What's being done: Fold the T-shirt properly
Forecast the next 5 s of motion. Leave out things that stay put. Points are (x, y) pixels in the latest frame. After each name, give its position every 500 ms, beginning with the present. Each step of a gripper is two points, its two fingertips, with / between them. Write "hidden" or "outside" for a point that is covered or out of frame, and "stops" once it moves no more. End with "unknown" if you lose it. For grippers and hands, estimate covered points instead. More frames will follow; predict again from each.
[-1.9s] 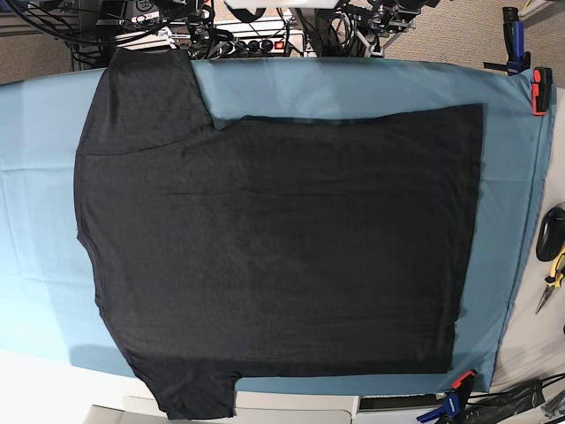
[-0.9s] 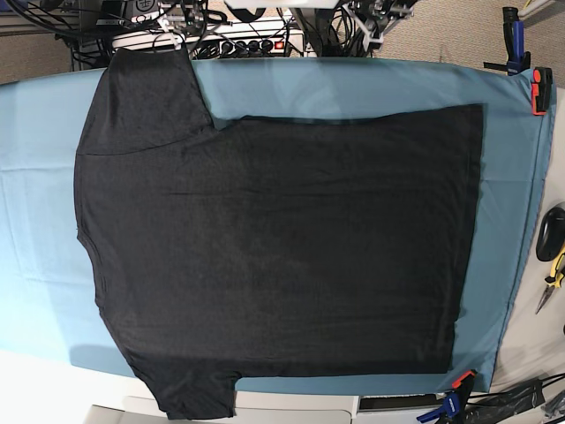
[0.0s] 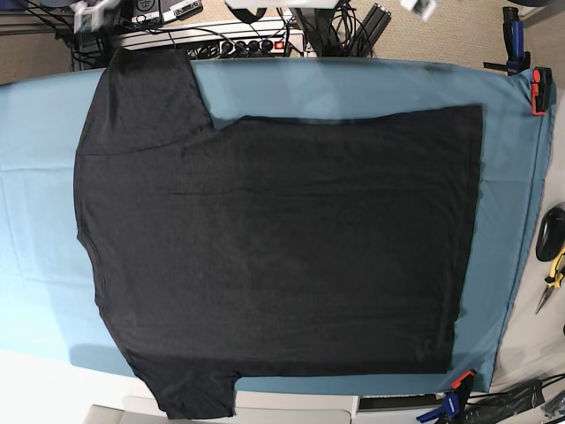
robot's left gripper: outside (399, 49)/(394, 45) (407, 52)/(399, 45) (408, 52)/(399, 45) (410, 73)/(402, 66) (412, 76)/(403, 69) (459, 105)/(440, 98) (490, 137)/(473, 135) (507, 136)/(493, 138) (488, 136)/(477, 138) (483, 137)/(471, 137)
robot's right gripper: (116, 13)/(116, 13) (51, 115)/(50, 115) (47, 139)/(42, 131) (102, 112)/(98, 105) (92, 92)/(85, 87) (116, 98)/(109, 93) (124, 97)/(123, 96) stops

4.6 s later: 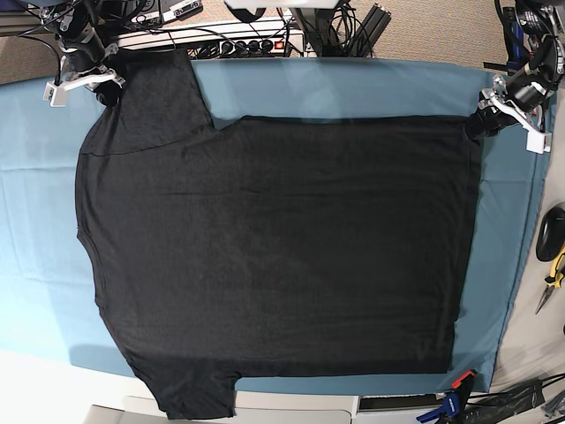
black T-shirt: (267, 238) (267, 238) (267, 238) (267, 238) (269, 235) (270, 219) (270, 193) (271, 179) (271, 176) (270, 192) (271, 210)
robot's left gripper: (486, 137)/(475, 139) (484, 136)/(472, 136) (456, 138)/(443, 137) (470, 140)/(462, 140) (474, 136)/(473, 136) (491, 101)/(490, 101) (492, 67)/(491, 67) (486, 38)/(485, 37) (487, 44)/(486, 44) (503, 99)/(502, 98) (478, 139)/(476, 139)
robot's right gripper: (124, 96)/(123, 96) (123, 96)/(123, 96) (123, 96)/(123, 96) (122, 96)/(122, 96) (127, 96)/(126, 96) (88, 62)/(87, 62) (74, 37)/(73, 36) (83, 13)/(82, 13) (82, 5)/(81, 5) (77, 78)/(76, 78) (118, 171)/(116, 171)

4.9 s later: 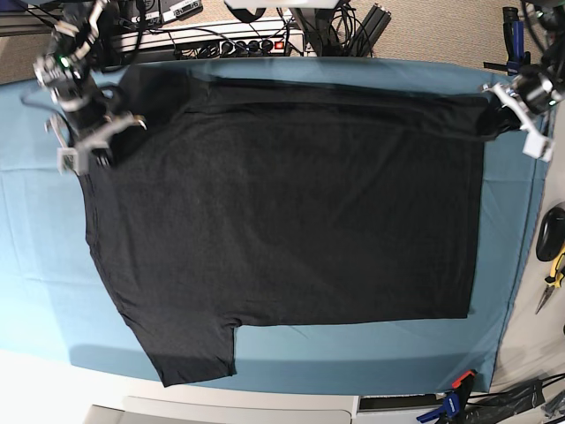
black T-shirt: (271, 208) (272, 214) (273, 220) (273, 225) stops
robot's left gripper: (486, 137)/(485, 136) (483, 147)/(482, 147) (495, 157)/(494, 157) (484, 163)/(483, 163) (477, 170)/(476, 170) (501, 171)/(478, 166) (501, 158)/(478, 153) (498, 144)/(475, 139) (505, 132)/(484, 130) (492, 141)/(476, 143) (472, 134)/(468, 135)
robot's right gripper: (119, 154)/(118, 154) (130, 184)/(128, 184) (127, 192)/(126, 192) (122, 206)/(121, 206) (123, 213)/(122, 213) (127, 213)/(106, 211) (54, 182)/(41, 171) (72, 148)/(64, 135) (89, 155)/(88, 153) stops

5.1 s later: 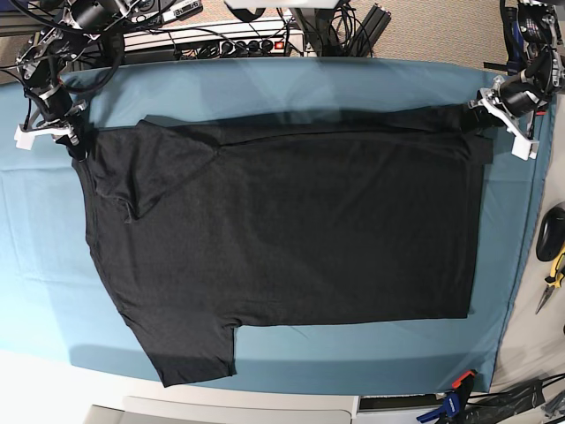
black T-shirt: (273, 226) (267, 210) (267, 177) stops
robot's left gripper: (470, 133)/(468, 133) (470, 112)/(469, 112) (490, 84)/(489, 84) (493, 77)/(488, 78) (496, 79)/(482, 78) (534, 119)/(515, 115) (540, 133)/(522, 130) (543, 215)/(523, 209) (524, 283)/(507, 285) (491, 265)/(478, 274) (464, 272)/(450, 280)
robot's right gripper: (92, 154)/(91, 153) (75, 122)/(74, 122) (66, 91)/(66, 90) (65, 89)/(64, 89) (61, 98)/(53, 93) (36, 124)/(25, 121) (96, 131)/(85, 129) (109, 245)/(93, 244) (144, 297)/(132, 290) (133, 286)/(120, 277) (122, 284)/(109, 275)

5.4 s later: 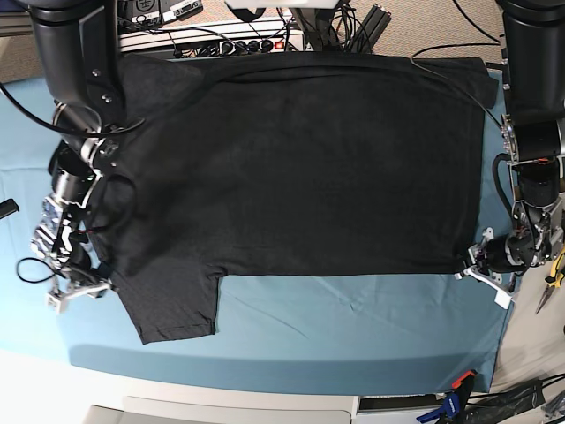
black T-shirt: (267, 173) (267, 173) (267, 173) (267, 173) (269, 171) (266, 157) (265, 146) (265, 139) stops
robot's left gripper: (460, 272)/(459, 273) (463, 273)/(462, 274) (462, 274)/(461, 275) (459, 277)/(458, 278) (471, 279)/(471, 280) (482, 233)/(481, 234) (493, 209)/(492, 210) (495, 201)/(494, 202) (499, 188)/(498, 188) (493, 187)/(492, 187) (502, 184)/(501, 184)
robot's right gripper: (114, 288)/(101, 280) (107, 270)/(92, 256) (129, 280)/(115, 267) (136, 279)/(135, 279) (112, 255)/(111, 254) (121, 231)/(120, 231) (93, 209)/(92, 209) (98, 179)/(97, 180) (98, 179)/(97, 179) (98, 176)/(97, 176) (86, 172)/(85, 173)

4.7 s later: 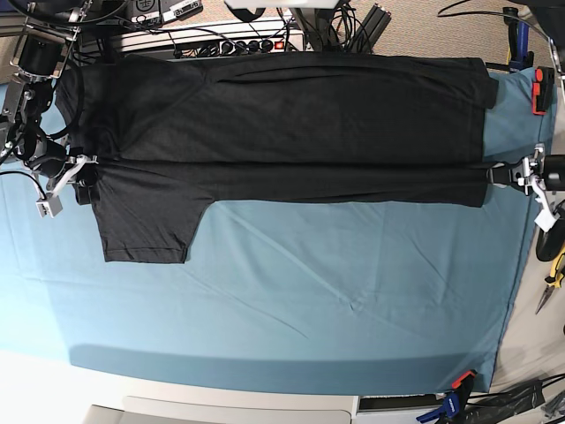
black T-shirt: (265, 136) (265, 133) (265, 132) (265, 132) (265, 132) (265, 132) (265, 132) (265, 132) (267, 131) (272, 127) (276, 125)
robot's left gripper: (493, 183)/(492, 183) (503, 184)/(502, 184) (500, 167)/(499, 167) (500, 165)/(499, 166) (507, 168)/(500, 170) (501, 204)/(493, 200) (503, 214)/(494, 210) stops
robot's right gripper: (98, 172)/(97, 172) (83, 173)/(82, 173) (84, 171)/(83, 171) (84, 166)/(83, 166) (87, 180)/(78, 181) (76, 236)/(62, 229) (109, 248)/(98, 236) (136, 243)/(129, 240) (139, 232)/(138, 232) (140, 203)/(139, 203) (159, 124)/(158, 125)

